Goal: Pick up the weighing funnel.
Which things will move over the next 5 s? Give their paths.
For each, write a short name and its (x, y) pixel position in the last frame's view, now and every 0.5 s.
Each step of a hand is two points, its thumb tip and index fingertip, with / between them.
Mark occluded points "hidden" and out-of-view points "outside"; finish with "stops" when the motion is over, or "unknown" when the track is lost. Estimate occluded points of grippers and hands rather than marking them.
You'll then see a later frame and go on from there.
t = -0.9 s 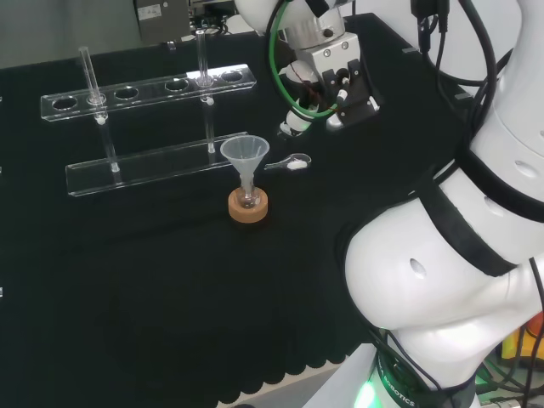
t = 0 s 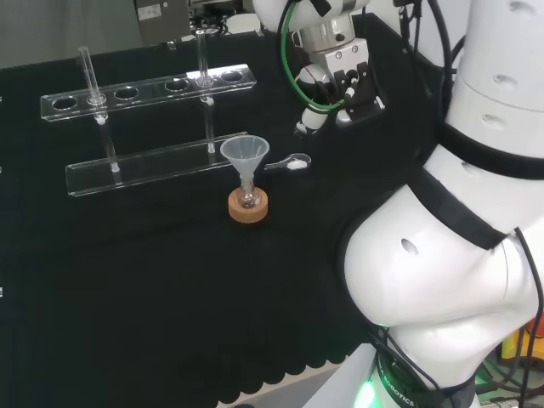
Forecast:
five-fingered robot hand: (298, 132)/(307, 96) (302, 144)/(305, 107) (304, 155)/(304, 119) (301, 161)/(303, 128) (300, 165)/(302, 133) (300, 168)/(302, 138) (295, 170)/(297, 143) (292, 172)/(295, 146) (293, 170)/(296, 150) stops

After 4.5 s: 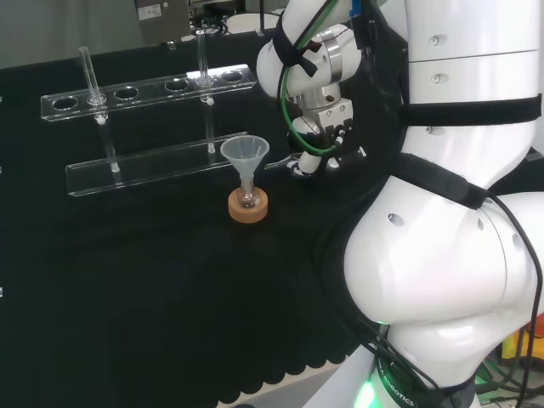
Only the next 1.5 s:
clear glass weighing funnel: (290, 161) (292, 160) (293, 159) (298, 148)
five-fingered robot hand: (293, 169)/(296, 150) (295, 168)/(298, 149) (297, 167)/(299, 148) (302, 156)/(305, 137)

